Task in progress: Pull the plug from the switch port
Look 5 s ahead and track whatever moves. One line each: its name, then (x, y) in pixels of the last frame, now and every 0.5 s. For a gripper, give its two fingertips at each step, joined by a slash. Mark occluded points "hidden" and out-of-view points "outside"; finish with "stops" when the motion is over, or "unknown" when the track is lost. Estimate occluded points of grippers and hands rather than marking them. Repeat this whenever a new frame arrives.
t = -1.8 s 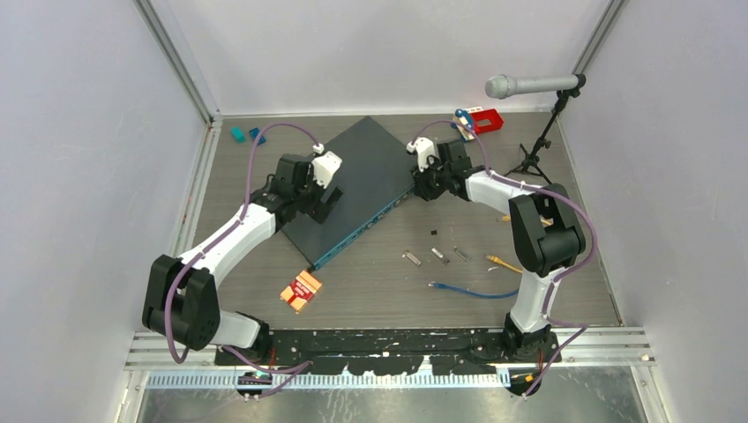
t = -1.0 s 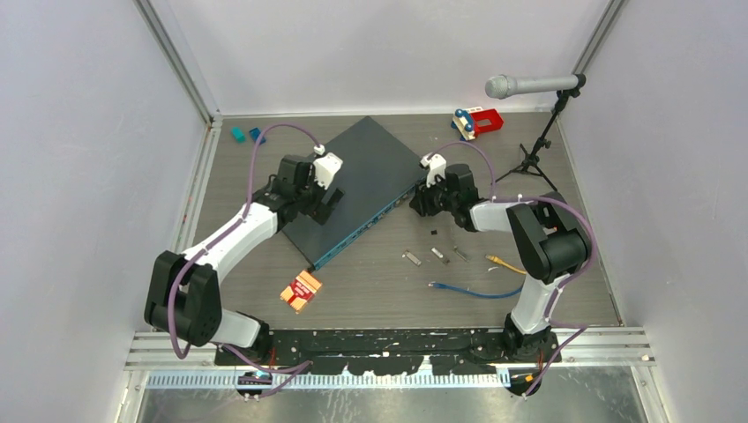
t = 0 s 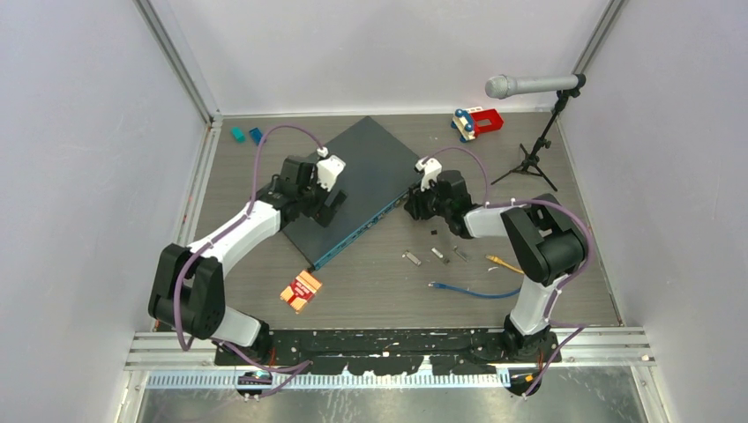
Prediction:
dark grey network switch: (344, 188) (344, 188) (344, 188) (344, 188) (344, 188) (344, 188) (344, 188) (344, 188) (344, 188) (325, 197) (306, 209)
small silver plug module: (403, 199) (403, 199) (403, 199) (403, 199) (403, 199) (403, 199) (403, 199) (403, 199) (403, 199) (385, 213) (362, 234)
robot's left gripper: (307, 193)/(333, 213) (326, 196)/(349, 219) (328, 195)/(350, 218) (328, 195)/(350, 219) (324, 198)/(345, 223) (322, 198)/(343, 223) (322, 199)/(343, 224) (321, 198)/(341, 223) (318, 203)/(339, 229) (316, 217)/(332, 245) (313, 222)/(329, 251)
robot's right gripper: (405, 207)/(414, 202) (410, 184)/(428, 177) (428, 148)/(446, 148) (421, 155)/(432, 158) (424, 157)/(427, 158) (421, 159)/(423, 160) (422, 162)/(422, 162) (422, 164)/(422, 164) (422, 165)/(422, 165) (408, 180)/(408, 180) (403, 211)/(408, 211)

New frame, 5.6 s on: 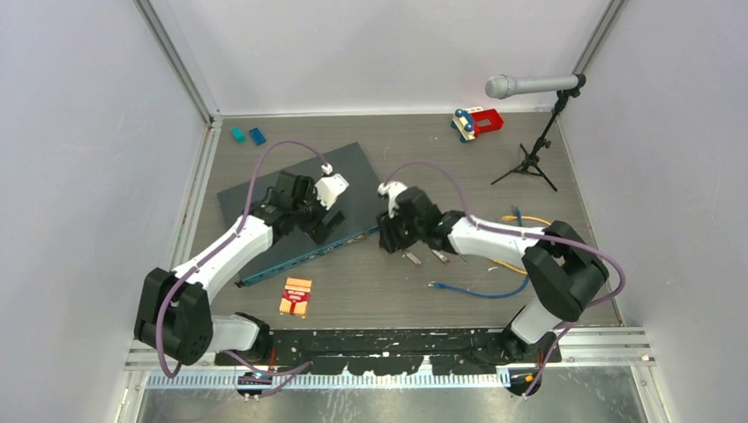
small silver plug module: (360, 237) (360, 237) (360, 237) (360, 237) (360, 237) (360, 237) (360, 237) (360, 237) (362, 244) (363, 250) (391, 231)
robot's left gripper: (308, 206)/(331, 231) (302, 200)/(326, 223) (301, 200)/(326, 223) (301, 200)/(326, 223) (302, 200)/(326, 223) (308, 210)/(329, 237) (316, 225)/(331, 255) (308, 228)/(324, 256) stops
robot's right gripper: (382, 243)/(393, 237) (368, 247)/(378, 240) (362, 242)/(371, 237) (362, 237)/(367, 234) (363, 236)/(367, 234) (363, 237)/(367, 235) (364, 237)/(368, 235) (365, 241)/(369, 238) (367, 246)/(371, 243) (366, 261)/(369, 258) (391, 237)/(394, 234)

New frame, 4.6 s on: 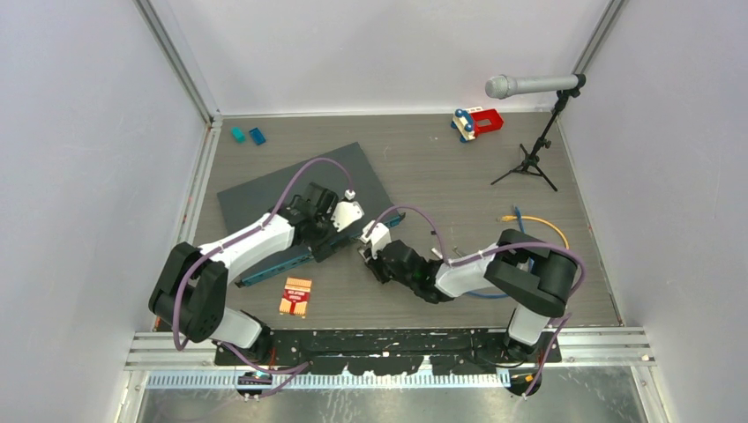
small silver plug module: (363, 251) (395, 228) hidden hidden hidden hidden hidden hidden hidden hidden hidden
robot's left gripper: (309, 223)/(326, 251) (310, 221)/(326, 250) (311, 217)/(328, 245) (310, 213)/(328, 242) (297, 217)/(318, 242) stops
robot's right gripper: (368, 262)/(371, 259) (399, 235)/(402, 232) (426, 249)/(429, 246) (421, 256)/(431, 246) (387, 249)/(398, 238) (361, 242)/(372, 234) (358, 239)/(367, 233) stops

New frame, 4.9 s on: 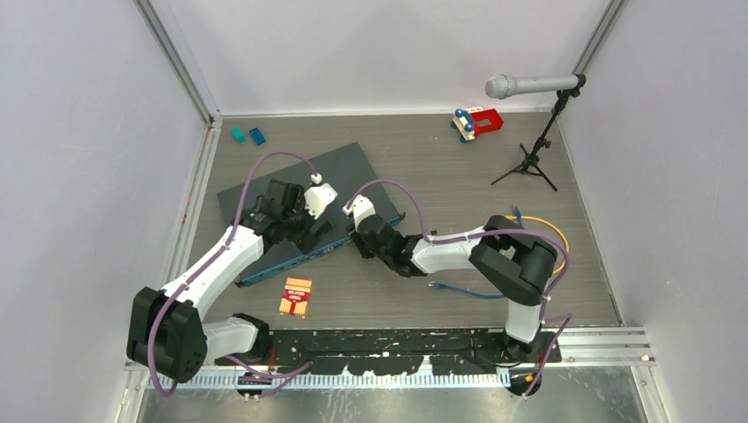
robot's left gripper: (292, 216)/(315, 240) (292, 217)/(315, 241) (292, 217)/(315, 241) (292, 231)/(312, 258) (288, 233)/(307, 259) stops

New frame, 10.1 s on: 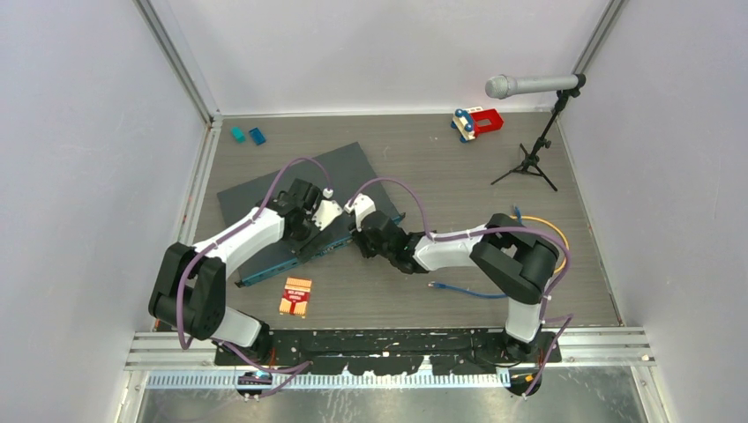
robot's left gripper: (288, 235)/(306, 256) (288, 235)/(306, 256) (288, 235)/(306, 256) (288, 235)/(306, 256) (288, 235)/(306, 256) (287, 236)/(305, 256) (287, 236)/(305, 256) (286, 236)/(306, 256) (293, 222)/(319, 239) (283, 186)/(314, 201) (272, 177)/(305, 191)
robot's right gripper: (358, 239)/(363, 235) (360, 236)/(362, 235) (361, 237)/(362, 236) (361, 238)/(362, 238) (362, 239)/(363, 238) (362, 239)/(364, 238) (363, 241)/(364, 240) (365, 240)/(366, 240) (394, 228)/(413, 213) (429, 199)/(452, 187) (442, 194)/(469, 183)

